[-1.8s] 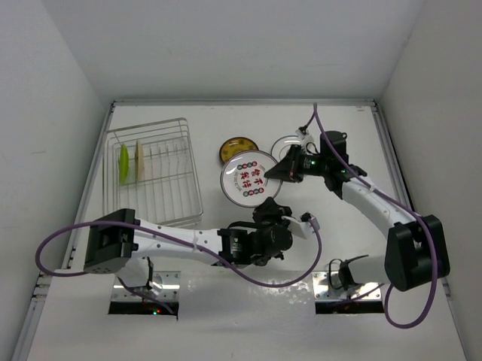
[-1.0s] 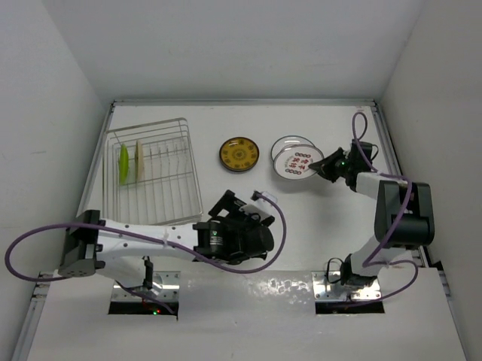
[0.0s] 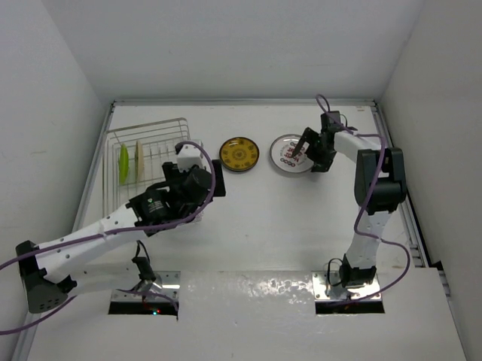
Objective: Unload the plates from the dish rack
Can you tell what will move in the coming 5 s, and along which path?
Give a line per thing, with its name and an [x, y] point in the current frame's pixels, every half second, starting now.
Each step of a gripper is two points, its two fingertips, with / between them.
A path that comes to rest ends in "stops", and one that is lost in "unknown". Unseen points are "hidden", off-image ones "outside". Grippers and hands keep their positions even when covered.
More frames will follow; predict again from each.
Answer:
beige plate: [139, 161] [139, 161] [139, 161] [139, 161] [139, 161] [140, 159] [144, 152] hidden [240, 184] [245, 187] [268, 163]
robot's left gripper: [187, 177]/[220, 176] [136, 143]/[163, 129] [143, 143]/[153, 138] [132, 141]/[147, 135] [136, 152]/[143, 149] [141, 151]/[143, 150] [150, 141]/[152, 141] [194, 132]/[196, 133] [249, 201]/[250, 202] [261, 205]/[262, 210] [242, 196]/[257, 219]
robot's right gripper: [293, 157]/[313, 170] [307, 160]/[330, 171] [293, 192]/[314, 200] [290, 192]/[310, 198] [289, 195]/[309, 201] [288, 196]/[308, 202] [287, 196]/[307, 203] [294, 152]/[309, 163] [263, 156]/[275, 161] [262, 188]/[262, 188] [285, 165]/[285, 165]

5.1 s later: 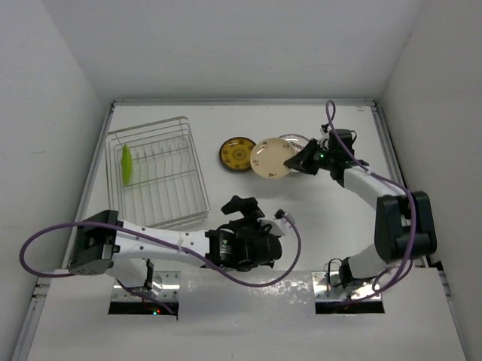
beige plate: [273, 158] [258, 156] [243, 154] [239, 153] stops
green plate: [127, 165] [127, 165] [127, 165] [127, 165] [127, 165] [127, 165] [127, 165] [136, 157] [152, 139] [197, 130] [239, 172]
robot's left gripper: [236, 196]/[253, 218] [168, 165]/[201, 164] [153, 172]/[185, 166] [139, 170]/[170, 158] [122, 157]/[141, 143] [126, 150]/[134, 145] [130, 149]/[132, 149] [144, 140]/[145, 139] [141, 123]/[142, 123] [213, 120]/[214, 121] [261, 191]/[262, 193]
robot's right gripper: [285, 163]/[286, 163] [272, 153]/[272, 154] [244, 151]/[264, 158] [248, 164]/[270, 169] [265, 195]/[286, 195] [264, 198]/[285, 198] [265, 202]/[286, 203] [268, 205]/[288, 205] [268, 203]/[288, 204] [285, 140]/[299, 151] [265, 152]/[277, 162]

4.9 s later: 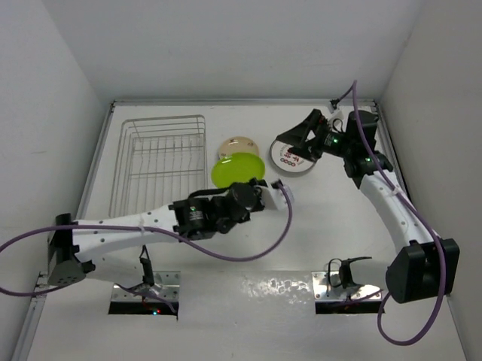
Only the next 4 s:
green plate: [238, 171] [243, 177] [250, 169] [257, 150] [247, 148] [239, 153] stops
robot's left gripper: [254, 182]/[255, 183] [261, 192]/[261, 193] [257, 182]/[263, 207] [216, 181]/[239, 200] [141, 167]/[176, 162] [144, 181]/[177, 179] [135, 179]/[166, 172] [122, 177]/[152, 165] [118, 176]/[148, 164]
robot's right gripper: [277, 138]/[287, 149] [256, 179]/[268, 185] [259, 177]/[259, 177] [276, 150]/[276, 150] [261, 145]/[261, 145] [241, 147]/[259, 154] [254, 147]/[278, 149] [320, 169]/[352, 167] [346, 193]/[380, 192]

